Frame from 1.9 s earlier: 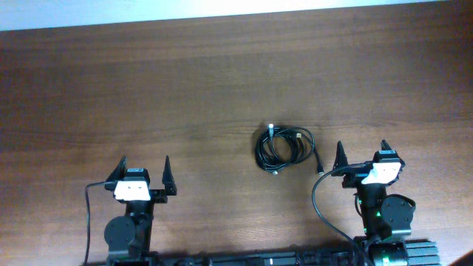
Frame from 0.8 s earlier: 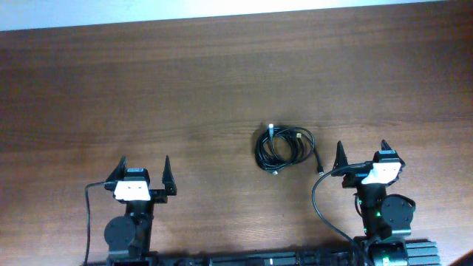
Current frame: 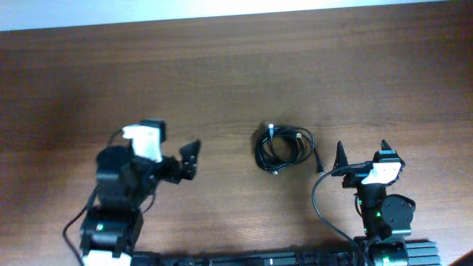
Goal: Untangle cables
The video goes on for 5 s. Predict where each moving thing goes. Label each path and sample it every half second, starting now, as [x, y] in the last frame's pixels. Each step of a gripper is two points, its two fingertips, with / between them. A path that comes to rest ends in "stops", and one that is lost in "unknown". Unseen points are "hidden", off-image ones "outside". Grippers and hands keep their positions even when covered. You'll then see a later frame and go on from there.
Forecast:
black cable: [285, 148] [285, 148] [285, 148] [268, 142] [250, 137] [232, 132] [230, 124] [229, 117] [232, 120] [241, 139] [251, 159]
black cable: [284, 149] [284, 149] [284, 149] [266, 144] [248, 139] [230, 134] [228, 126] [227, 117] [230, 120] [241, 140] [251, 160]
thick black cable: [279, 149] [279, 149] [279, 149] [262, 145] [244, 141] [226, 137] [224, 126] [223, 114] [222, 112] [222, 125] [223, 138]
robot's left gripper: [158, 135]/[193, 141] [248, 123]/[279, 134] [244, 141]/[263, 140] [245, 137]/[246, 137] [197, 137]/[211, 128] [195, 142]/[210, 136] [207, 140]/[209, 139] [211, 118]/[211, 118] [201, 98]/[201, 98] [173, 107]/[173, 107] [173, 107]/[209, 95]
robot's right gripper: [341, 143]/[381, 141] [341, 143]/[381, 141] [341, 143]/[381, 141] [341, 143]/[381, 141] [321, 150]/[356, 140] [294, 121]/[315, 115] [265, 139]/[282, 137] [242, 135]/[262, 136] [248, 134]/[266, 136] [287, 108]/[297, 109] [266, 125]/[292, 126]

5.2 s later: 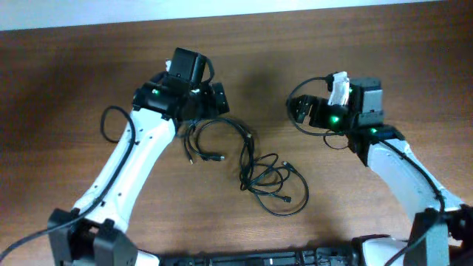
black cable: [255, 166] [248, 150] [248, 146] [237, 125] [230, 117] [243, 115] [255, 107] [222, 108] [222, 110] [247, 97] [350, 23]
black cable: [255, 168] [251, 153] [248, 150] [232, 130] [222, 123] [216, 124] [214, 120] [203, 119] [201, 121] [253, 124] [279, 118]
thick black cable: [223, 143] [218, 143] [216, 139] [212, 126] [207, 122] [200, 129] [195, 137] [189, 140] [190, 140] [226, 113] [238, 100]
robot's left gripper: [184, 111]/[220, 99] [198, 132]/[230, 124] [197, 127]/[228, 117] [197, 120]/[223, 105] [234, 109]/[234, 109] [219, 98]/[219, 98] [125, 102]/[125, 102] [135, 103]/[135, 103] [151, 113]/[153, 108] [215, 126]/[235, 114] [223, 125]/[238, 117]
robot's right gripper: [289, 103]/[313, 107] [252, 120]/[255, 120] [258, 138]/[263, 138] [257, 116]/[283, 113] [274, 117]/[302, 120] [260, 106]/[261, 106] [291, 102]/[294, 102] [257, 133]/[286, 118] [205, 129]/[205, 129] [224, 67]/[224, 67] outside

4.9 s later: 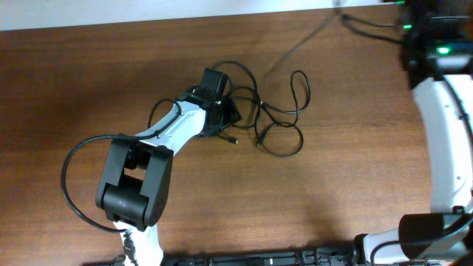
black cable: [325, 26] [447, 11] [423, 35] [425, 39] stops
black cable: [279, 118] [279, 118] [279, 118] [279, 118] [279, 118] hidden [445, 103] [453, 103] [455, 120] stops
thick black cable: [238, 100] [238, 100] [238, 100] [238, 100] [223, 106] [185, 119] [177, 122] [177, 122] [238, 127] [253, 118] [298, 37]
robot's left gripper: [223, 125]/[238, 116] [224, 124]/[236, 117] [225, 121]/[237, 114] [226, 121]/[238, 114] [228, 121]/[228, 121] [144, 137]/[144, 137] [144, 136]/[144, 136] [144, 136]/[146, 134] [216, 136]/[216, 136] [161, 118]/[194, 103] [122, 131]/[155, 110]
robot's right gripper: outside [472, 21]/[472, 22] [429, 46]/[452, 48] [423, 38]/[466, 41] [285, 123]/[286, 123] [424, 78]/[424, 78] [467, 130]/[467, 131] [442, 101]/outside [293, 63]/[326, 70] [230, 131]/[251, 129] outside

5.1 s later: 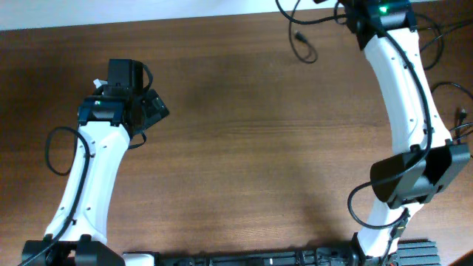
thick black cable: [305, 26] [327, 47] [334, 46] [314, 32] [305, 32] [318, 52] stops
robot's right gripper: outside [324, 45]/[352, 37] [358, 76]/[364, 74] outside [321, 6]/[321, 6] [320, 52]/[343, 46] [328, 100]/[357, 88] [333, 167]/[373, 142] [337, 147]/[382, 127] [325, 151]/[364, 134] [349, 141]/[388, 142]

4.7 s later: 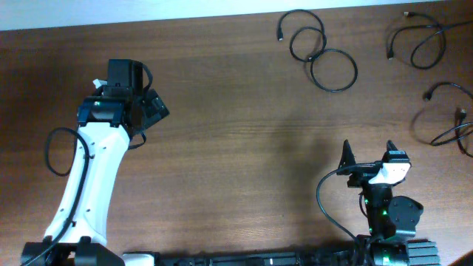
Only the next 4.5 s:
robot's left gripper: [122, 131]/[155, 109] [122, 131]/[155, 109] [122, 131]/[155, 109] [93, 131]/[130, 103] [97, 182]/[128, 159] [122, 158]/[162, 155] stops

